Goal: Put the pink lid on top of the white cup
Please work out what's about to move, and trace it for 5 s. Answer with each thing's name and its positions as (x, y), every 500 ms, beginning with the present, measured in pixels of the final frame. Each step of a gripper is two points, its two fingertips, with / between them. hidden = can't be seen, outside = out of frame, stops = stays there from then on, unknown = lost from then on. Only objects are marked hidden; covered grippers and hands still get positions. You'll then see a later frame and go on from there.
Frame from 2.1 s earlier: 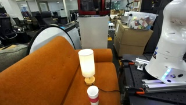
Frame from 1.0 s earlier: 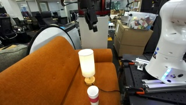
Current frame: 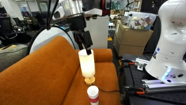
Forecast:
gripper: (81, 49)/(89, 53) (78, 62)/(86, 67) (78, 62)/(86, 67) (69, 75)/(75, 82) (66, 83)/(72, 91) (67, 83)/(72, 92) (69, 92)/(75, 101) (70, 98)/outside (69, 98)/outside (69, 101)/outside outside

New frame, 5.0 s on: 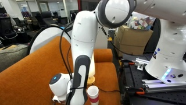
gripper: outside outside outside outside outside outside outside outside (71, 104)/outside (72, 97)/outside (78, 91)/(81, 101)

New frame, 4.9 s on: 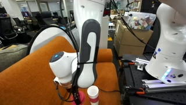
pink lid: (78, 98) (80, 96) (83, 93) (85, 92) (87, 90) (90, 88) (92, 88) (93, 89) (93, 91) stops
gripper: (76, 92)/(79, 103) (83, 86)/(84, 97) (83, 86)/(84, 96) (83, 86)/(84, 96) (85, 85)/(85, 94) (90, 82)/(90, 91) (92, 83)/(92, 92) (93, 83)/(93, 92) (93, 85)/(93, 94) stops

